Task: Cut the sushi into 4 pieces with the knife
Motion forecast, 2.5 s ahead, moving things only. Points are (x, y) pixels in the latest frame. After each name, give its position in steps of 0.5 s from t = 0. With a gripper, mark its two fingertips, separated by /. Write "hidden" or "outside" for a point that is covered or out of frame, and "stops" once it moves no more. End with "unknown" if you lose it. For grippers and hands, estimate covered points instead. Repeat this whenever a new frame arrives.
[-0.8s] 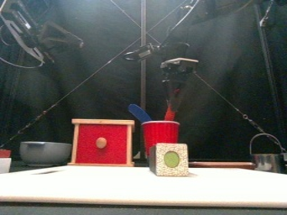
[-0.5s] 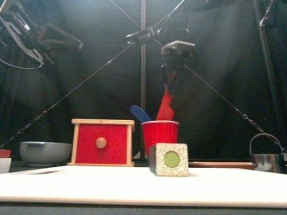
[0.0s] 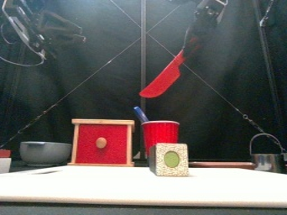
red plastic knife: (168, 75) (160, 51) (160, 56) (158, 59) (157, 62) (157, 63)
left gripper: (82, 30)/(85, 39) (98, 22)/(100, 43) (118, 48)/(119, 67) (126, 51)/(125, 68) (131, 57)/(127, 68) (132, 60)/(128, 69)
right gripper: (185, 58)/(183, 51) (187, 44)/(189, 39) (185, 52)/(187, 47) (185, 54)/(187, 50) (184, 58)/(186, 53) (183, 58)/(186, 54)

